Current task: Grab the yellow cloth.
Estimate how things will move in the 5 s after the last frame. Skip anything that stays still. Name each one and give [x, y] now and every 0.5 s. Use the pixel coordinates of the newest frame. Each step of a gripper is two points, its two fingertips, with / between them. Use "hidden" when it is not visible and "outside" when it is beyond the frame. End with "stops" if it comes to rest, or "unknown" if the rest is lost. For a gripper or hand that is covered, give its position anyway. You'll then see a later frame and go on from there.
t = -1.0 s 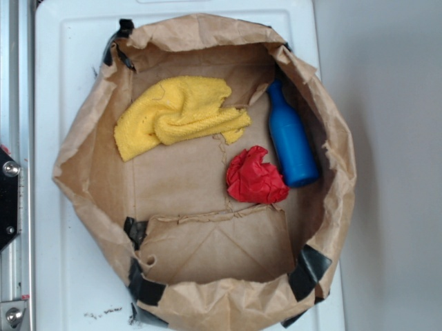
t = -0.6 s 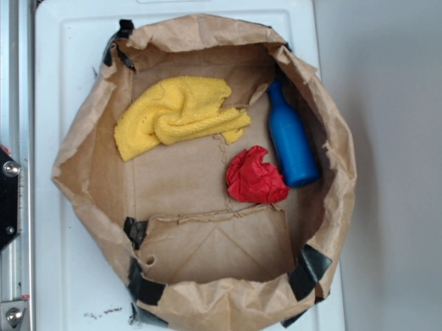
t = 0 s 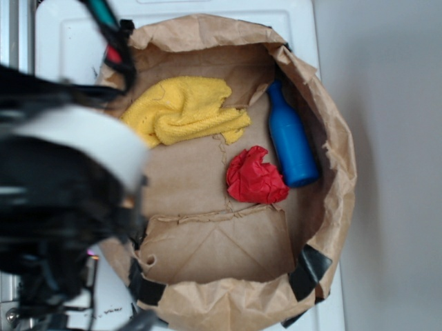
blue plastic bottle: [291, 139] [291, 139] [291, 139] [288, 140] [284, 140] stops
red crumpled paper: [255, 177] [255, 177] [255, 177] [251, 179] [245, 182] stops
brown paper bag: [209, 172] [209, 172] [209, 172] [209, 172] [209, 172] [210, 173] [217, 174] [217, 172] [210, 172] [209, 174] [209, 177]
robot gripper: [73, 283]/[110, 190] [145, 218]/[181, 130] [151, 205]/[185, 119] [211, 169]/[229, 84] [239, 135]/[250, 54] [179, 136]/[206, 59] [204, 110]/[218, 36] [211, 113]/[229, 40] [186, 124]/[204, 47] [194, 145]/[219, 69] [203, 153]/[233, 81]

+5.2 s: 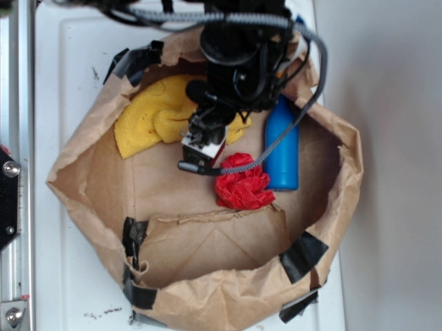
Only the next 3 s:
yellow cloth: [177, 114] [172, 119] [166, 123] [161, 128] [180, 118] [205, 104] [220, 95]
robot gripper: [207, 157]/[238, 86] [189, 154]/[215, 99] [172, 151]/[192, 112] [155, 148]/[169, 124] [178, 132]/[188, 112] [211, 112]/[218, 93] [231, 100]/[236, 81]

